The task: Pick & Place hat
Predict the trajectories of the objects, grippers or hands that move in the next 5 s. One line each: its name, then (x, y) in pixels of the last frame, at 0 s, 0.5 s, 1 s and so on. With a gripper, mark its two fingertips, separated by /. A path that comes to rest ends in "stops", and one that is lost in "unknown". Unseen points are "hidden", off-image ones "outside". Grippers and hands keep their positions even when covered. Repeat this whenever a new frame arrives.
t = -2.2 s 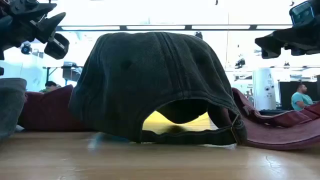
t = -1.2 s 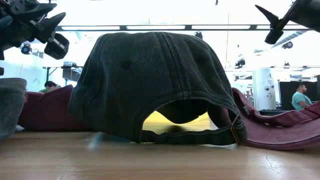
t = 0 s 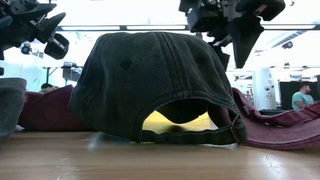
black denim cap: (155, 87) (155, 87) (154, 86) (167, 91) (180, 95) (189, 99) (185, 99) (180, 99) (178, 100) (171, 99) (166, 98)
maroon cap: (274, 122) (274, 121) (276, 120) (238, 103) (200, 85) (169, 71) hidden hidden hidden hidden hidden
robot's left gripper: (63, 17)/(57, 10) (64, 18)/(57, 11) (64, 19)/(57, 12) (64, 19)/(57, 12) (64, 19)/(57, 13) (64, 22)/(58, 15) (64, 24)/(58, 18) stops
robot's right gripper: (239, 68)/(221, 78) (244, 100)/(223, 110) (238, 90)/(237, 90) (211, 7)/(211, 7) (177, 20)/(177, 19) (168, 58)/(168, 58) (167, 74)/(166, 72) (201, 87)/(195, 83) (198, 91)/(192, 87) (188, 92)/(185, 94) (184, 77)/(186, 77)

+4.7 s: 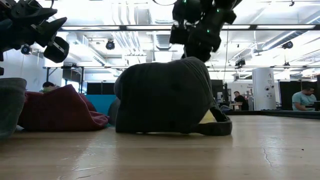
robot's left gripper: (65, 25)/(59, 19) (65, 25)/(59, 19) (65, 25)/(59, 19) (65, 25)/(59, 18) (78, 15)/(75, 8) (86, 36)/(85, 30) (75, 49)/(75, 46) (75, 68)/(71, 63) (69, 88)/(54, 83) (24, 94)/(1, 93) (11, 114)/outside
robot's right gripper: (182, 79)/(181, 81) (186, 92)/(187, 92) (176, 94)/(177, 94) (185, 79)/(186, 81) (196, 58)/(196, 66) (216, 59)/(215, 68) (240, 78)/(236, 85) (245, 84)/(241, 90) (251, 85)/(246, 90) (252, 91)/(247, 95) (251, 94)/(246, 98)

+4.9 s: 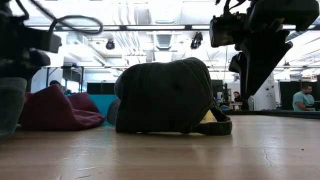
black denim cap: (166, 98) (168, 98) (171, 98) stops
maroon cap: (58, 110) (64, 91) (67, 80) hidden hidden hidden hidden hidden hidden hidden hidden
robot's left gripper: (18, 109)/outside (4, 112)/(3, 112) outside outside outside outside outside outside outside outside outside
robot's right gripper: (251, 94)/(246, 98) (250, 93)/(245, 97) (215, 42)/(214, 50) outside outside outside outside outside outside outside outside

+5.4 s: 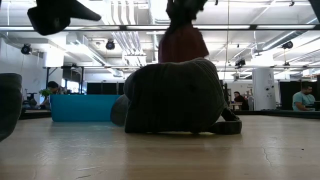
maroon cap: (183, 56) (180, 69) (176, 68) (177, 71) hidden hidden hidden hidden hidden hidden hidden
robot's left gripper: (99, 15)/outside (98, 28)/(100, 12) (99, 30)/(102, 14) (99, 31)/(102, 16) (100, 32)/(103, 17) (103, 34)/(107, 20) (104, 37)/(108, 23) (108, 42)/(113, 29) (109, 43)/(114, 30) stops
robot's right gripper: (169, 37)/(169, 38) (161, 50)/(161, 51) (159, 44)/(160, 44) (166, 64)/(166, 65) (170, 75)/(172, 78) (173, 81)/(178, 86) (182, 64)/(184, 70) (214, 84)/(214, 86) (203, 93)/(204, 93) (211, 98)/(212, 98) (214, 91)/(215, 89)

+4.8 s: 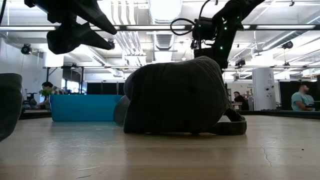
black denim cap: (177, 98) (177, 98) (181, 98) (194, 98) (215, 98) (236, 98) (253, 98) (253, 98) (257, 102) (272, 107) (274, 107)
robot's left gripper: (111, 45)/(116, 32) (109, 46)/(113, 33) (109, 46)/(114, 33) (115, 43)/(121, 30) (117, 43)/(123, 31) (117, 43)/(123, 31) (124, 42)/(130, 28) (142, 39)/(147, 25) (157, 62)/(162, 49) (169, 70)/(174, 58) (179, 102)/(186, 90)
robot's right gripper: (209, 89)/(210, 87) (215, 98)/(219, 97) (214, 109)/(215, 108) (209, 102)/(209, 102) (204, 102)/(203, 101) (201, 93)/(198, 88) (200, 67)/(202, 65) (224, 46)/(226, 52) (240, 91)/(246, 95) (258, 119)/(261, 119) (262, 120)/(259, 119)

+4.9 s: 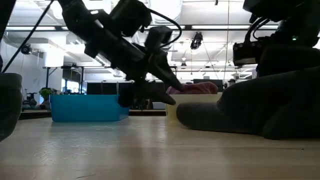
black denim cap: (274, 107) (277, 107) (278, 107) (277, 102) (249, 85) (206, 62) (139, 63) (151, 43) (170, 35) (151, 52) (136, 65)
robot's left gripper: (174, 101)/(182, 89) (173, 112)/(181, 102) (196, 114)/(204, 103) (229, 76)/(231, 71) (199, 24)/(199, 24) outside (100, 28)/(100, 28) (109, 14)/(108, 14) (117, 36)/(117, 36) (29, 60)/(29, 60) outside
robot's right gripper: (261, 120)/(259, 119) (269, 122)/(264, 121) (264, 121)/(258, 119) (260, 119)/(255, 118) (261, 67)/(253, 71) (255, 7)/(253, 16) (261, 35)/(259, 43) (238, 80)/(239, 86) (252, 70)/(257, 74) (230, 67)/(238, 84) (159, 6)/(162, 30)

